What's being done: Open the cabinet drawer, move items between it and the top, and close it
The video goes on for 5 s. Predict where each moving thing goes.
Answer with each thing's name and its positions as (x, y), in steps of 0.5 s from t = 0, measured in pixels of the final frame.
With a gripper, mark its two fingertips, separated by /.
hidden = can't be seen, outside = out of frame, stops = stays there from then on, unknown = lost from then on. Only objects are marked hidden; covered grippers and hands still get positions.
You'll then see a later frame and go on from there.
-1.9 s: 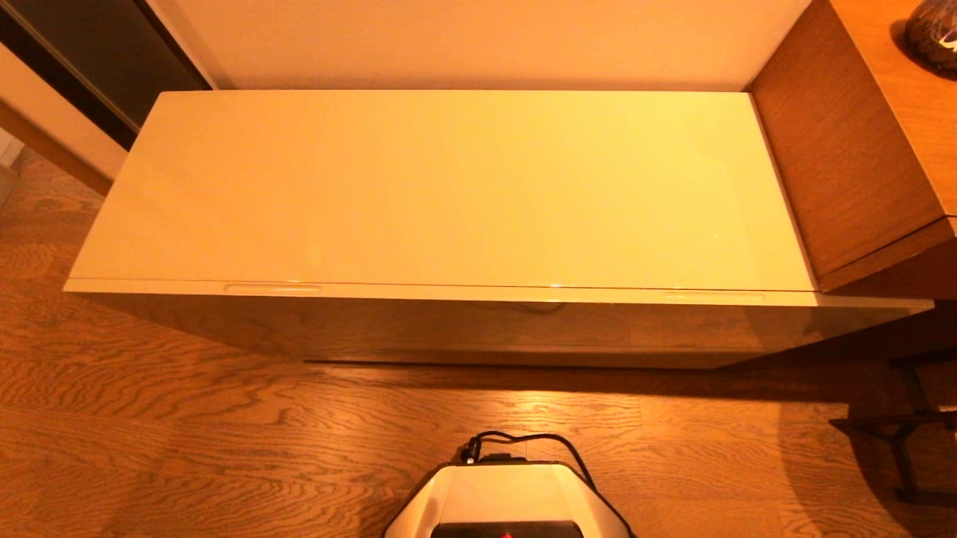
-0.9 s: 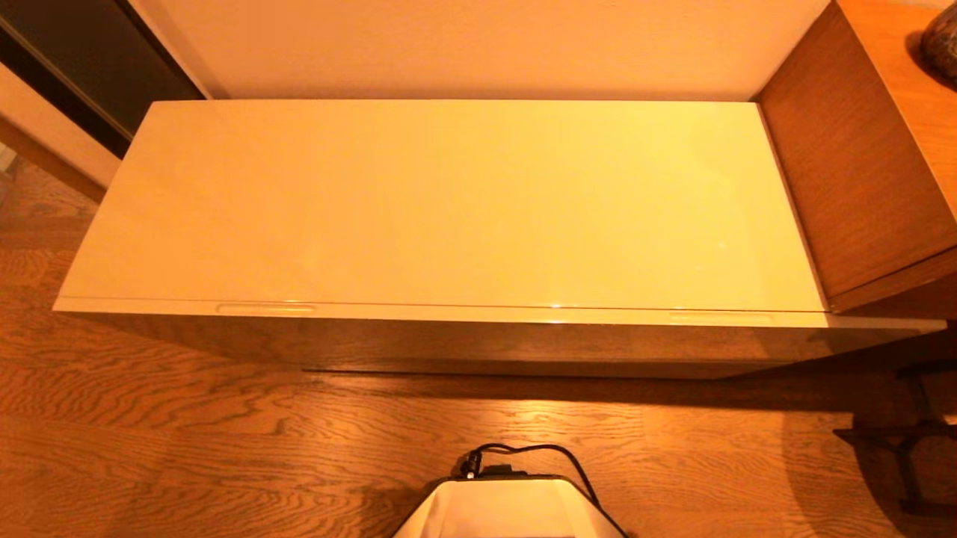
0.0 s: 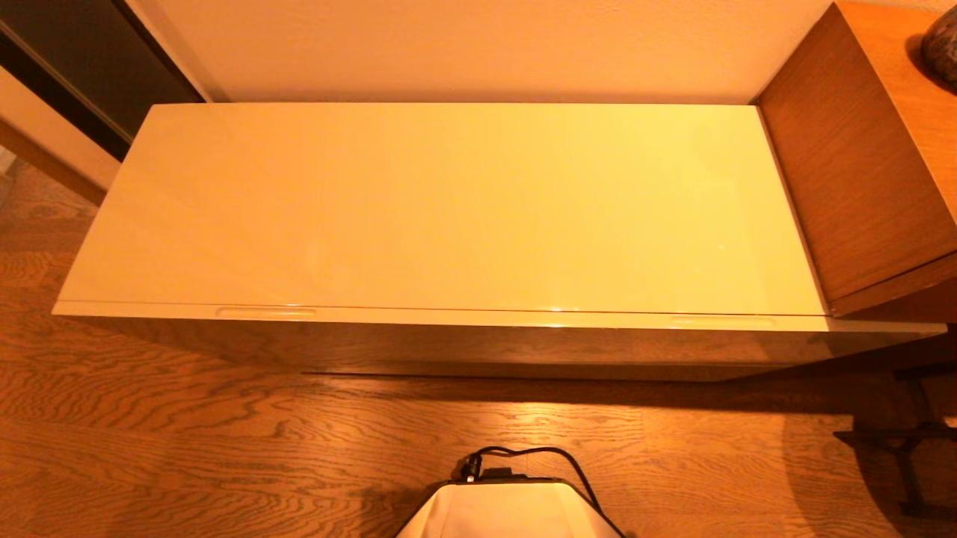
right gripper: outside outside outside outside outside outside outside (830, 348)/(828, 356) (793, 301)/(791, 308) (754, 291)/(752, 299) (736, 312)/(733, 319)

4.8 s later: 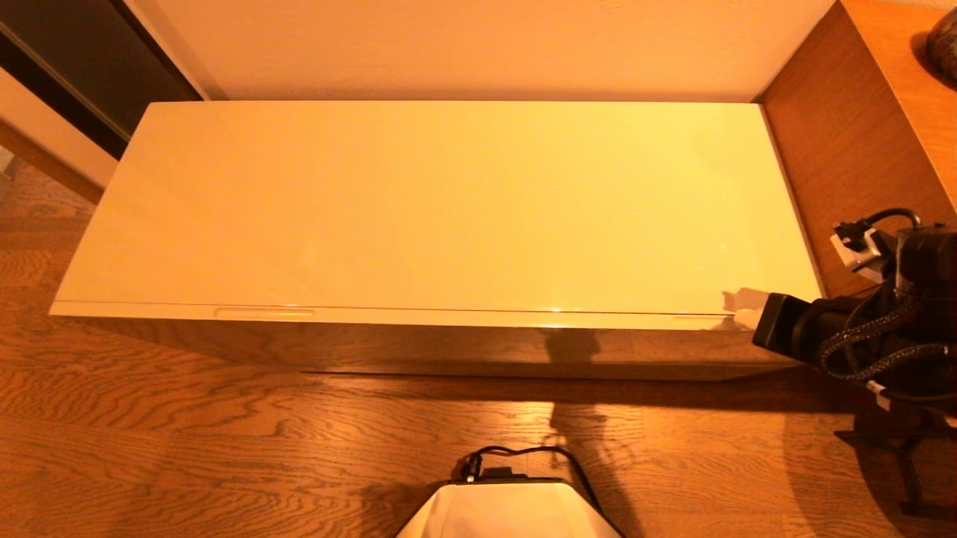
white cabinet drawer: (498, 335) (498, 335) (497, 351) (495, 393) (493, 425) (493, 435) stops
white slippers in plastic bag: hidden hidden hidden hidden (757, 414) (760, 436) stops
right gripper: (739, 311)/(736, 318) (732, 314)/(729, 321) (755, 342)/(752, 349) (822, 407)/(819, 415) (863, 447)/(860, 454) outside outside outside outside outside outside

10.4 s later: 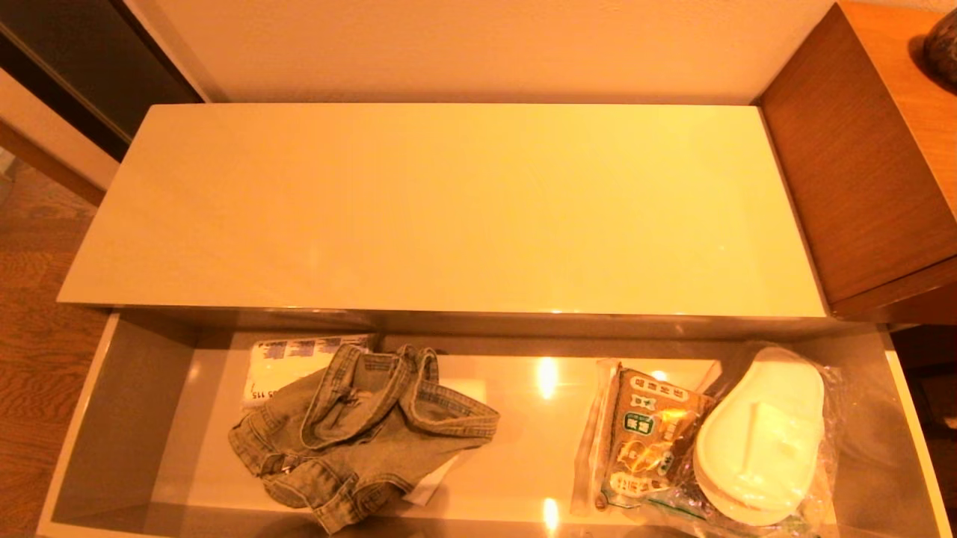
right gripper: outside outside outside outside outside outside (846, 498)/(845, 507) (844, 465)/(842, 474) (829, 442)/(827, 451) (776, 468)/(775, 477) (755, 474)/(755, 483)

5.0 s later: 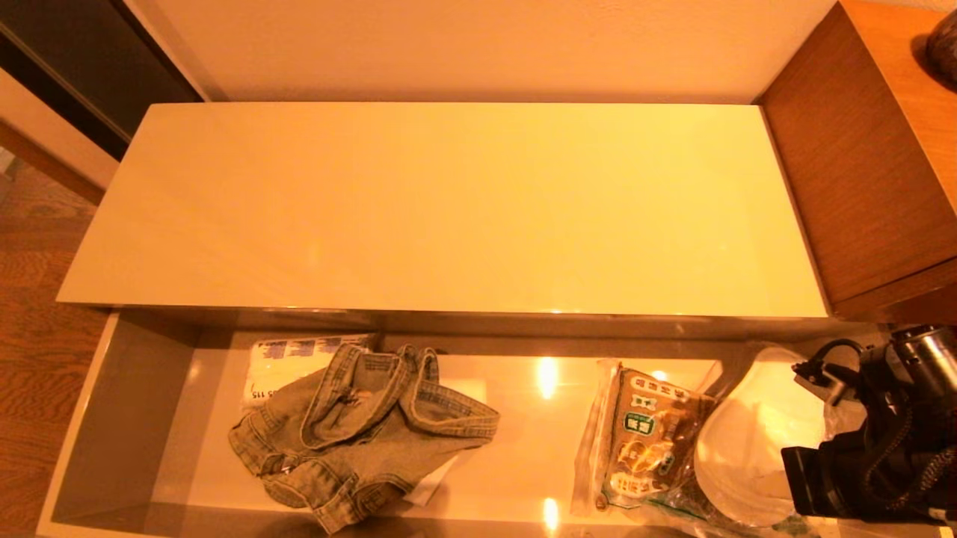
white slippers in plastic bag: (761, 438) (762, 438) (763, 438) (763, 438) (769, 430) (778, 428) (774, 429) stops
right gripper: (755, 474)/(755, 483) (757, 451)/(757, 460) (758, 427)/(758, 436) (748, 441)/(761, 472) (721, 454)/(755, 483) (731, 446)/(761, 498) (742, 418)/(778, 465) (754, 391)/(796, 432) (760, 377)/(806, 431) (753, 379)/(804, 432) (754, 409)/(799, 456)

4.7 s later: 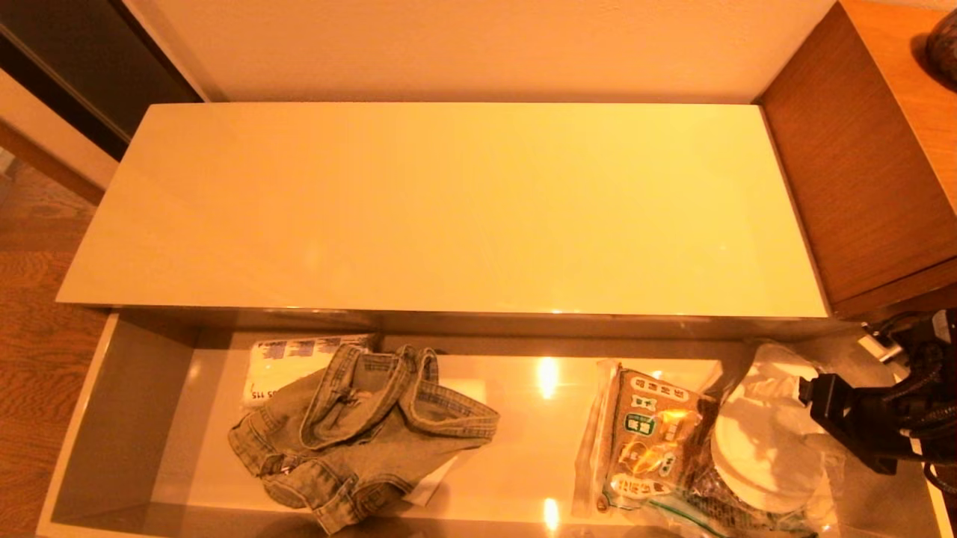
white slippers in plastic bag: (769, 429) (772, 429) (770, 429) (770, 429) (767, 424) (760, 417) (753, 412) (751, 408) (750, 408) (746, 405) (728, 386)
right gripper: (748, 386)/(803, 436) (758, 426)/(795, 471) (752, 432)/(792, 477) (748, 437)/(787, 481) (744, 426)/(783, 470) (751, 431)/(773, 458) (759, 440)/(765, 452) (760, 442)/(764, 451) (761, 442)/(765, 451) (765, 440)/(768, 449) (783, 423)/(786, 432)

